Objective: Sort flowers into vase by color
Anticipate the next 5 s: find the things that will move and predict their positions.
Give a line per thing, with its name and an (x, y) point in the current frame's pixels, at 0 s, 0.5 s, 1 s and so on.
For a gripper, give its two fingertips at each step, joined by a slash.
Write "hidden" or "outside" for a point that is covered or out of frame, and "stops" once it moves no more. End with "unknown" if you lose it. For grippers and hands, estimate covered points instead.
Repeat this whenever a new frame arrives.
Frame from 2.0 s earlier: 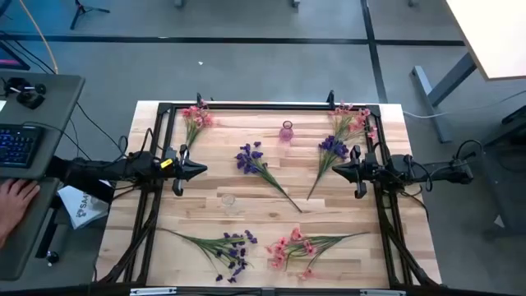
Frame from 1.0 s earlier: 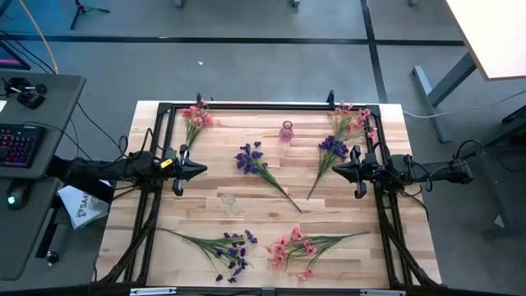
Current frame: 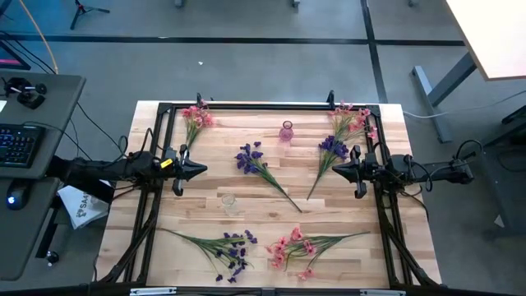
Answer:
pink flower bunch: (347, 128) (347, 128) (347, 128) (347, 128) (347, 128) (347, 128) (347, 128) (347, 128) (332, 123) (310, 106) (299, 93)
robot's right gripper: (332, 169)/(332, 169) (332, 169)/(332, 169) (332, 169)/(332, 169) (347, 150)/(347, 150) (318, 149)/(318, 149) (315, 163)/(322, 163) (325, 161)/(335, 164) (324, 160)/(330, 162) (325, 160)/(326, 160) (324, 144)/(324, 144) (298, 148)/(298, 148)

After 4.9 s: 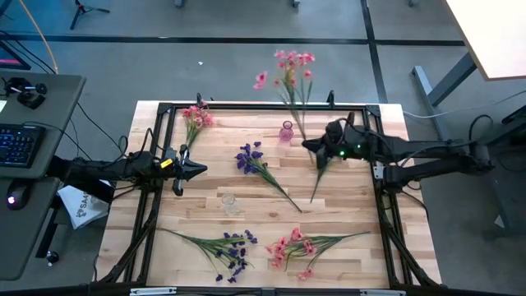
pink flower bunch: (293, 92) (322, 95) (295, 60) (291, 61) (293, 57) (290, 64) (289, 74) (285, 81) (282, 81) (279, 81) (256, 75)
robot's left gripper: (207, 168)/(207, 168) (207, 168)/(207, 168) (207, 168)/(207, 168) (207, 168)/(207, 168) (194, 151)/(194, 151) (210, 127)/(210, 129) (263, 114)/(262, 123) (286, 123)/(285, 132) (287, 125)/(287, 128) (286, 123)/(286, 123) (281, 110)/(281, 110)
robot's right gripper: (302, 144)/(302, 143) (301, 136)/(301, 136) (282, 105)/(282, 105) (283, 107)/(283, 106) (290, 110)/(290, 110) (286, 122)/(286, 122) (283, 132)/(283, 132) (282, 138)/(282, 138) (282, 141)/(282, 141) (283, 140)/(283, 137) (301, 131)/(303, 121)

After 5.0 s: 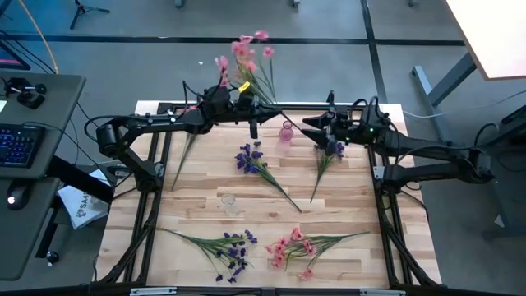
pink flower bunch: (256, 75) (269, 76) (282, 76) (284, 82) (280, 86) (275, 89) stops
pink flower bunch: (192, 135) (192, 135) (192, 135) (192, 135) (192, 135) (192, 135) (192, 135) (192, 135) (192, 135) (192, 135) (208, 123)
robot's left gripper: (281, 110)/(281, 110) (284, 104)/(284, 104) (287, 108)/(287, 108) (285, 114)/(285, 114) (283, 114)/(285, 121) (271, 117)/(275, 127) (230, 126)/(237, 134) (189, 146)/(199, 151) (182, 141)/(191, 145) (186, 144)/(193, 147) (202, 140)/(202, 140)
robot's right gripper: (301, 131)/(303, 121) (302, 133)/(304, 124) (306, 130)/(308, 120) (307, 128)/(309, 119) (307, 126)/(310, 117) (308, 124)/(311, 114) (308, 123)/(311, 113) (309, 120)/(312, 111) (309, 120)/(313, 110) (308, 120)/(312, 111) (307, 126)/(310, 118)

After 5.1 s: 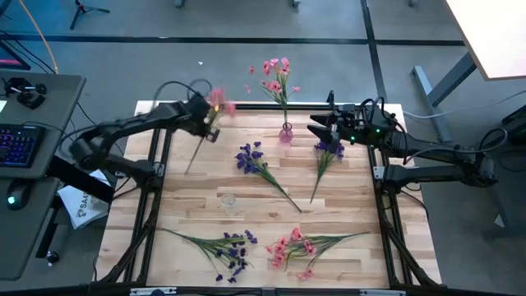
pink flower bunch: (211, 120) (215, 78) (270, 124) (276, 114) (281, 103) (286, 93) (289, 100) (289, 106) stops
robot's left gripper: (207, 131)/(207, 131) (233, 103)/(233, 103) (279, 133)/(279, 133) (289, 110)/(289, 110) (289, 110)/(289, 110) (289, 106)/(289, 106) (289, 110)/(289, 110) (286, 113)/(290, 122) (268, 115)/(273, 127) (245, 129)/(250, 138) (243, 152)/(248, 159)
robot's right gripper: (307, 126)/(310, 117) (308, 123)/(311, 114) (309, 120)/(312, 111) (310, 119)/(312, 110) (309, 119)/(312, 110) (309, 120)/(312, 110) (309, 120)/(312, 110) (309, 120)/(312, 110) (312, 119)/(315, 108) (313, 159)/(312, 153) (334, 241)/(330, 229)

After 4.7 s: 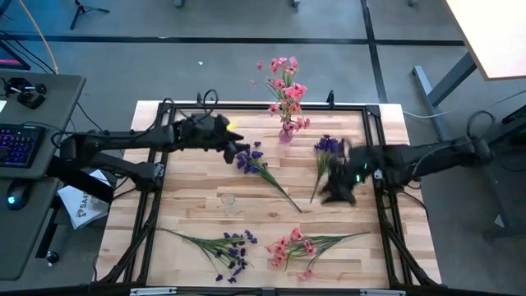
pink flower bunch: (307, 249) (307, 249) (307, 249) (307, 257) (306, 244) (300, 206) (334, 141) (353, 92) (337, 72) (325, 72) (308, 76)
robot's left gripper: (243, 139)/(249, 146) (241, 154)/(246, 162) (228, 147)/(231, 156) (226, 145)/(229, 155) (226, 139)/(230, 148) (223, 130)/(224, 140) (213, 124)/(214, 133) (216, 106)/(220, 114) (217, 94)/(219, 100) (210, 88)/(215, 95) (205, 78)/(211, 85)
robot's right gripper: (321, 203)/(318, 195) (331, 244)/(328, 231) (325, 247)/(323, 233) (327, 254)/(324, 241) (321, 241)/(320, 237) (315, 203)/(315, 202) (331, 153)/(331, 153) (342, 113)/(342, 113) (325, 90)/(325, 90) (312, 89)/(312, 89) (301, 91)/(301, 91)

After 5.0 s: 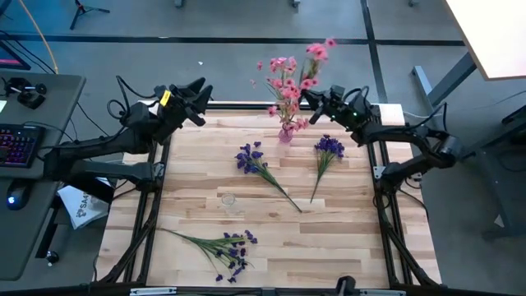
pink flower bunch: (308, 76) (296, 79) (297, 81) (299, 84) (304, 90) (312, 94) stops
robot's left gripper: (205, 78)/(211, 85) (204, 78)/(211, 84) (204, 78)/(211, 84) (204, 78)/(211, 84) (205, 78)/(211, 84) (204, 78)/(211, 85) (205, 79)/(212, 85) (210, 87)/(218, 92) (209, 88)/(217, 93) (213, 97)/(221, 104) (214, 98)/(221, 105)
robot's right gripper: (301, 91)/(301, 91) (293, 96)/(293, 96) (294, 97)/(294, 97) (295, 103)/(298, 97) (304, 111)/(309, 102) (314, 110)/(320, 101) (327, 111)/(334, 102) (331, 161)/(334, 155) (322, 172)/(333, 171) (320, 171)/(332, 173) (314, 165)/(326, 167)

